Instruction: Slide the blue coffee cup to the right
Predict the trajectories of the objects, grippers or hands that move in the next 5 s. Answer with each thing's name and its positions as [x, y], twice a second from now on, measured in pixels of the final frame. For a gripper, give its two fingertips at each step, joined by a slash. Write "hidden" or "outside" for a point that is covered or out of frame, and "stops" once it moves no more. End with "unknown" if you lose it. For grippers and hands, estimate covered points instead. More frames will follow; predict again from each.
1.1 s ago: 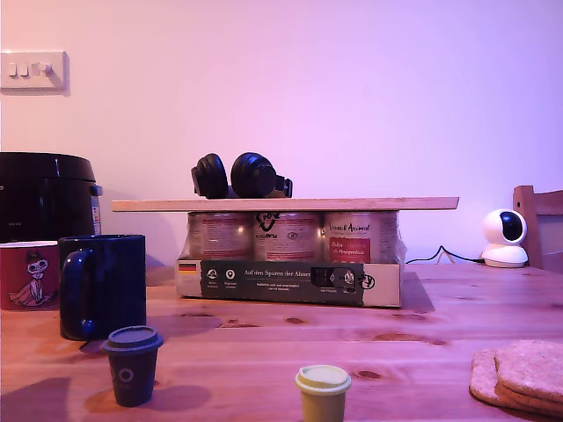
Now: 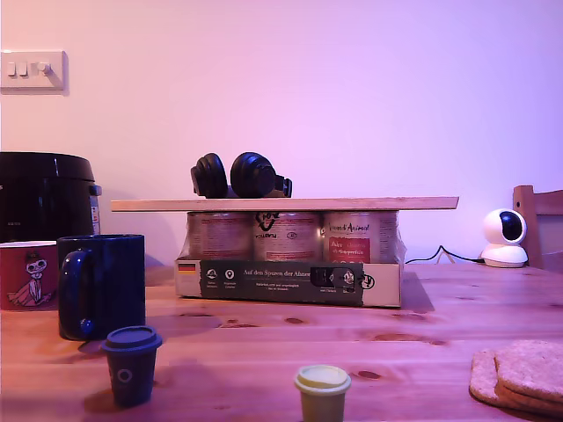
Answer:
dark blue mug: [102, 287] [102, 287] [102, 287] [106, 287] [111, 287] [124, 288] [167, 291] [196, 293] [242, 294] [293, 297] [320, 298]
black robot gripper: outside outside [42, 250]/[39, 251] [55, 262]/[51, 263] [67, 274]/[64, 275] [86, 285]/[83, 287] [127, 292]/[123, 294] [155, 289]/[152, 291] [200, 274]/[197, 275] [249, 261]/[245, 264] [262, 222]/[258, 225]

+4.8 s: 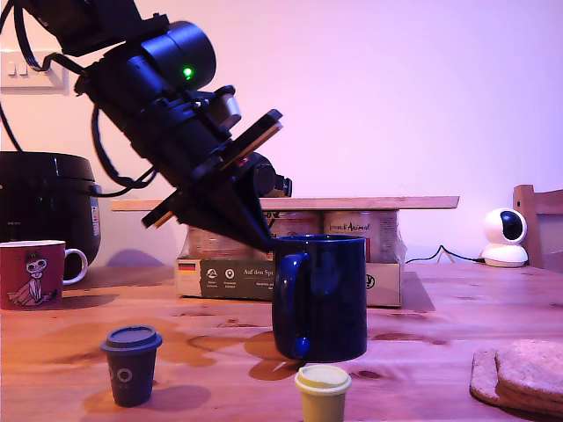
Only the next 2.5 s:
black robot gripper: [273, 249]/[268, 252] [245, 181]/[242, 184] [205, 158]/[200, 161] [162, 82]/[157, 86] outside outside

